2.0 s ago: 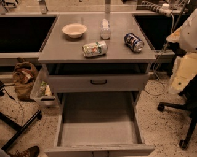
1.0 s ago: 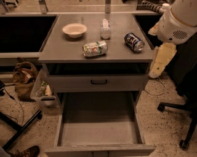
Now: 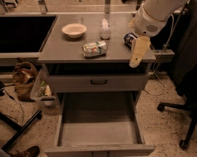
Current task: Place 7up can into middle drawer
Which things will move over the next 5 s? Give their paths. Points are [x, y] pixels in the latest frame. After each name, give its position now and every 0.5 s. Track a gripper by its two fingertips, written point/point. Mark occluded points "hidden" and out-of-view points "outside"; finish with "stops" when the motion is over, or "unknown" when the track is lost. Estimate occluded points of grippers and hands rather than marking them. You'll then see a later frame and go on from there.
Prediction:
white and green 7up can: [95, 49] [95, 49] [95, 49] [95, 49] [95, 49] [95, 49] [95, 50] [94, 49] [100, 41] [104, 35] [95, 42]
robot gripper with yellow fingers: [133, 66]/[129, 25] [116, 59]/[110, 22] [107, 57]/[101, 23] [102, 57]/[98, 27] [100, 57]/[97, 31] [99, 57]/[97, 35] [97, 55]/[95, 41] [97, 54]/[95, 42] [102, 46]/[102, 33] [105, 42]/[107, 26] [96, 52]/[100, 34]

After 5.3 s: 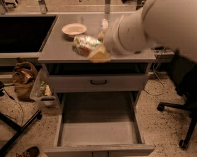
white and green 7up can: [90, 47] [88, 64] [87, 81] [86, 95] [86, 101] [86, 108] [87, 112] [89, 115] [91, 117] [91, 118] [91, 119]
robot gripper with yellow fingers: [91, 58]/[96, 39] [89, 74]/[94, 56] [87, 90]/[93, 73] [86, 103]/[92, 87] [86, 110]/[92, 94] [86, 116]/[92, 102] [88, 120]/[93, 106] [89, 122]/[94, 110] [91, 124]/[96, 113] [91, 125]/[96, 114] [90, 126]/[95, 116]

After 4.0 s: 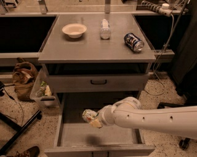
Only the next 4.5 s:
white and green 7up can: [91, 117] [91, 118] [91, 119] [91, 121] [92, 122] [94, 124] [94, 125] stops
robot gripper with yellow fingers: [91, 124]/[96, 113] [91, 125]/[96, 114] [90, 126]/[95, 116] [91, 127]/[95, 118] [92, 129]/[97, 119] [94, 131]/[98, 121] [94, 132]/[98, 122] [94, 132]/[98, 122] [92, 134]/[102, 121] [91, 137]/[106, 119]

